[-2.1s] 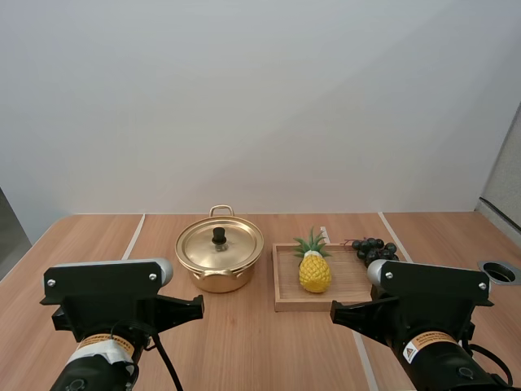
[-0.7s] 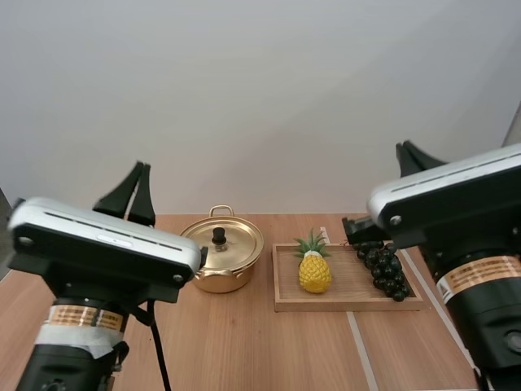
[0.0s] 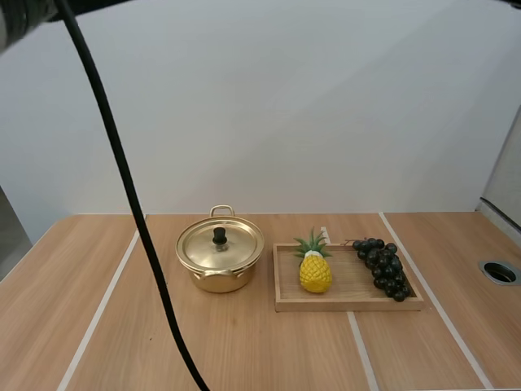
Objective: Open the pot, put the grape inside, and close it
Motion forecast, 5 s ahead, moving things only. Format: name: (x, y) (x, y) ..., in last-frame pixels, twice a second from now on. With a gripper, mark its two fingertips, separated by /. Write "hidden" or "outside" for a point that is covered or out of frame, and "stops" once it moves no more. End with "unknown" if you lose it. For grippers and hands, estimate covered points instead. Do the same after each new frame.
robot's left gripper: outside outside (164, 84)/(164, 84) (177, 128)/(177, 128) (198, 154)/(198, 154) (194, 154)/(203, 155) (179, 155)/(219, 161) (178, 158)/(218, 164) (176, 162)/(216, 168) (173, 161)/(211, 169) (196, 193)/(231, 196)
robot's right gripper: outside (452, 58)/(452, 58) (428, 119)/(428, 119) (419, 188)/(419, 188) (414, 192)/(414, 192) (419, 190)/(419, 190) (418, 185)/(446, 186) (410, 185)/(455, 186) (414, 170)/(467, 164) stops

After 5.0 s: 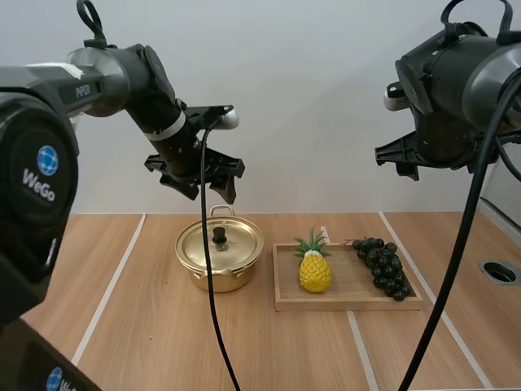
gold pot lid with black knob: (220, 244) (220, 244) (220, 244) (220, 244) (220, 244) (221, 244) (221, 238) (202, 165) (177, 75) (158, 3) hidden
robot's left gripper: (196, 193)/(231, 196) (197, 192)/(230, 199) (202, 196)/(232, 208) (205, 219)/(236, 227) (206, 227)/(236, 235) (216, 232)/(228, 235) (216, 229)/(228, 232) (211, 171)/(224, 174) (179, 54)/(197, 58) outside outside
robot's right gripper: (415, 170)/(467, 163) (415, 170)/(467, 163) (415, 170)/(467, 163) (415, 170)/(467, 163) (414, 169)/(466, 162) (414, 169)/(466, 162) (414, 169)/(466, 162) (414, 169)/(466, 162) (410, 163)/(461, 156) (409, 161)/(460, 154) (390, 164)/(440, 164)

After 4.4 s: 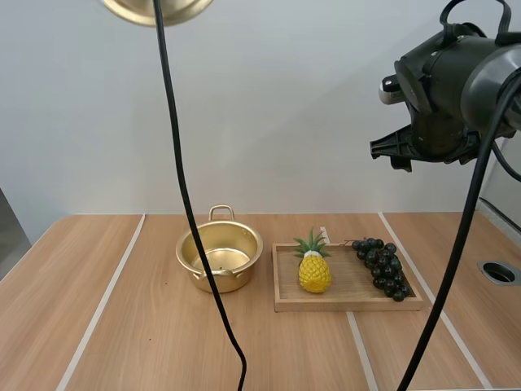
bunch of dark grapes: (383, 266) (383, 266) (383, 266) (383, 266) (383, 266) (383, 266) (383, 266) (385, 264) (397, 253) (403, 209) (397, 164)
robot's right gripper: (409, 161)/(460, 154) (393, 164)/(442, 163) (383, 179)/(429, 178) (375, 212)/(417, 209) (377, 237)/(417, 237) (361, 245)/(400, 247) (366, 264)/(404, 262) (372, 269)/(398, 267) (385, 244)/(401, 243) (393, 203)/(405, 201) (387, 157)/(399, 154)

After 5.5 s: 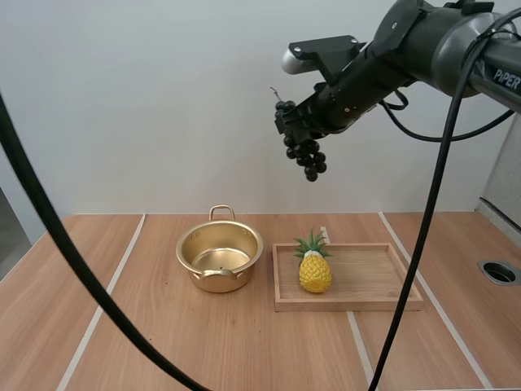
bunch of dark grapes: (300, 139) (221, 165) (220, 197) (216, 222) (216, 237) (216, 245) (217, 250) (221, 247) (214, 250) (208, 252) (205, 253)
robot's right gripper: (295, 135)/(304, 132) (223, 161)/(231, 156) (219, 193)/(227, 188) (213, 216)/(220, 211) (215, 235)/(222, 231) (233, 259)/(238, 255) (225, 264)/(230, 260) (222, 251)/(230, 247) (211, 257)/(237, 244) (211, 252)/(237, 238) (224, 234)/(252, 221)

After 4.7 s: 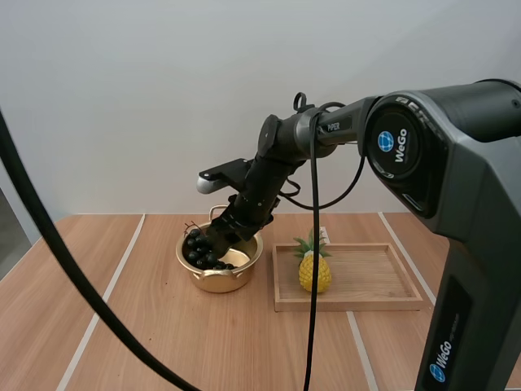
gold pot lid with black knob: hidden hidden hidden hidden hidden hidden (186, 72) (198, 113) (213, 165) (218, 198) (216, 221)
robot's left gripper: outside outside outside outside outside outside (170, 34)/(190, 37) (185, 124)/(202, 127) (208, 169)/(223, 169) (212, 186)/(226, 186) (210, 206)/(223, 207)
robot's right gripper: (218, 250)/(244, 235) (224, 228)/(253, 216) (245, 196)/(274, 178) (288, 96)/(331, 81) (357, 11)/(412, 0) outside outside outside outside outside outside

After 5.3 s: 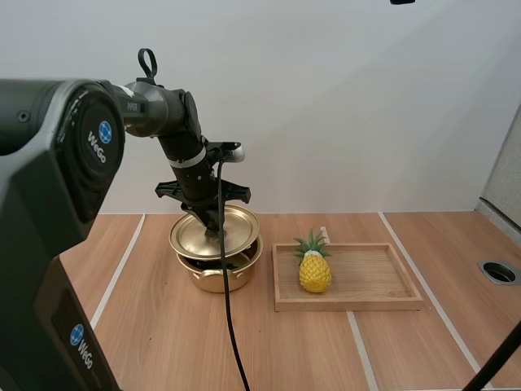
gold pot lid with black knob: (215, 232) (214, 240) stops
robot's left gripper: (209, 220)/(222, 221) (208, 228)/(222, 229) (214, 234)/(227, 236) (214, 235)/(227, 236) (208, 238)/(232, 240) (202, 217)/(236, 220) (198, 158)/(234, 163) (166, 57)/(209, 67) outside outside outside

